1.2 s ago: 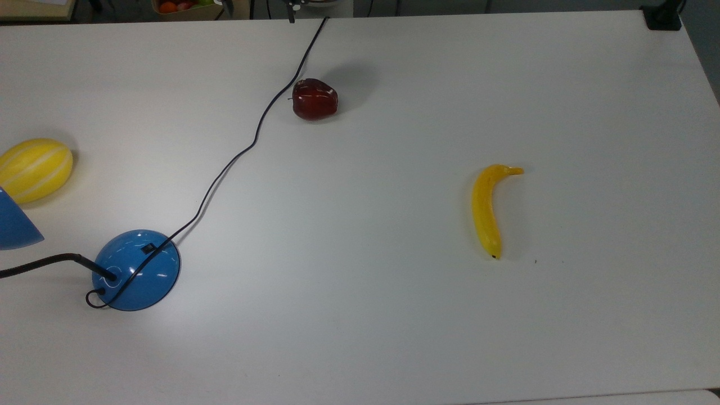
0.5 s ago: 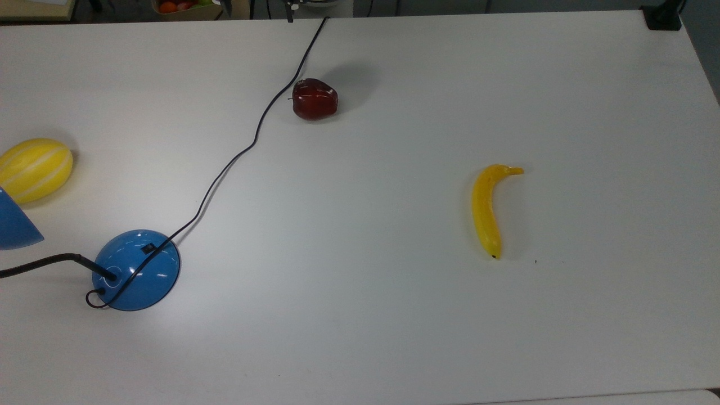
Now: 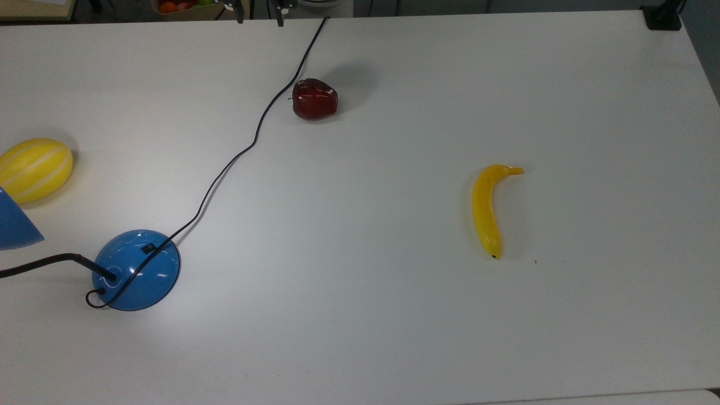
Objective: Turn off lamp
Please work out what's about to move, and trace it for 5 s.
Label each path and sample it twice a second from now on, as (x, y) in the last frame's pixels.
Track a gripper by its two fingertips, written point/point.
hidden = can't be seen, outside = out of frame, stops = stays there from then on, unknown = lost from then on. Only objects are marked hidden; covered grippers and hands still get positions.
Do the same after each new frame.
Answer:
gripper: (242, 18)/(280, 21) (260, 31)/(261, 31) (241, 99)/(241, 99) (188, 167)/(188, 167) (151, 215)/(151, 215) (129, 235)/(130, 236) (130, 247)/(131, 247) (137, 249)/(137, 249) (143, 249)/(143, 249) (155, 246)/(156, 246) (162, 244)/(162, 244)

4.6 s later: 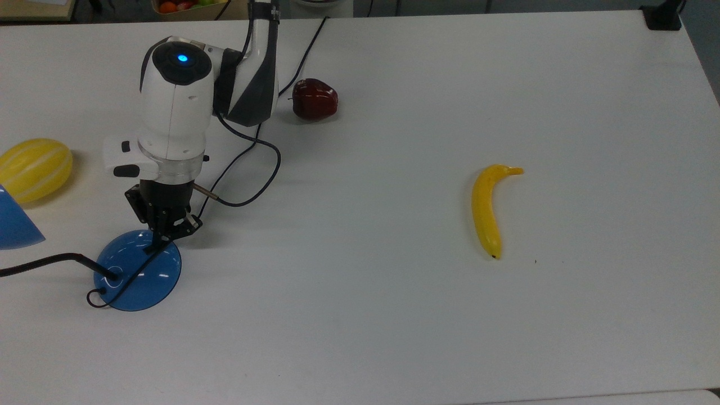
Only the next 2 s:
gripper: (159, 245)/(159, 245) (161, 243)/(162, 244) (166, 206)/(167, 207) (231, 119)/(232, 119) (273, 30)/(301, 33)

